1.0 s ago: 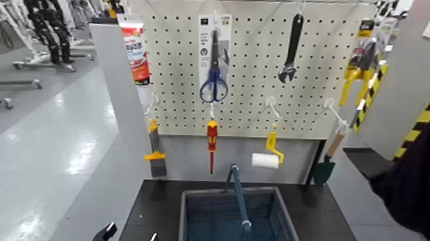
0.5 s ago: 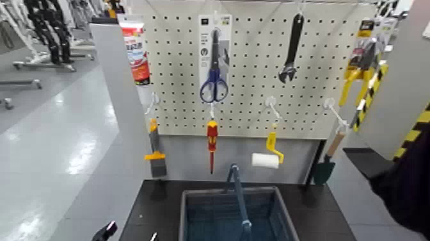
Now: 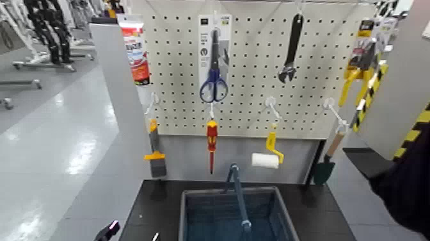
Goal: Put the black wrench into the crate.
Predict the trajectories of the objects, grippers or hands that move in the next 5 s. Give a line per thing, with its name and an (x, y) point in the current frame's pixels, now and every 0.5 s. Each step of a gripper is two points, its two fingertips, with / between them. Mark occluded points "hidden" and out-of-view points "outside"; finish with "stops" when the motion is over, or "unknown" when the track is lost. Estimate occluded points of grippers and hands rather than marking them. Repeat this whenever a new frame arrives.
black adjustable wrench: (292, 48) (292, 48) (292, 48) (292, 48) (292, 48) (292, 48) (292, 48) (292, 48) (292, 48) (291, 46) (295, 38)
robot's left gripper: (118, 226)/(159, 238) (119, 226)/(159, 238) (120, 226)/(160, 238) (122, 224)/(161, 237) (125, 221)/(164, 235) (128, 220)/(167, 234) (130, 219)/(168, 234) stops
robot's right gripper: outside (309, 233)/(355, 230) (308, 204)/(348, 198) (306, 174)/(343, 167) (301, 139)/(336, 130) (291, 109)/(323, 99) (286, 79)/(316, 66) (279, 65)/(302, 53) (279, 56)/(288, 51) (282, 51)/(283, 50) (284, 48)/(285, 47)

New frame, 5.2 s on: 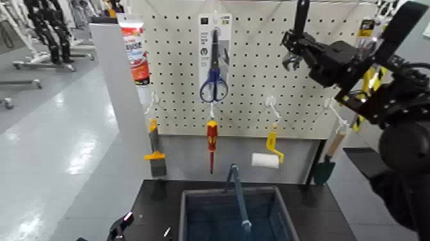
black adjustable wrench: (296, 34) (298, 32) (293, 52) (280, 111) (269, 164) (268, 193) hidden hidden hidden hidden hidden
robot's right gripper: (288, 38)/(289, 37) (295, 22)/(297, 22) (282, 55)/(283, 54) (273, 114)/(274, 114) (262, 167)/(263, 167) (262, 195)/(263, 195) (260, 206)/(267, 202) (258, 209)/(278, 199) (259, 207)/(282, 195) (275, 210)/(307, 200) outside/(334, 236)

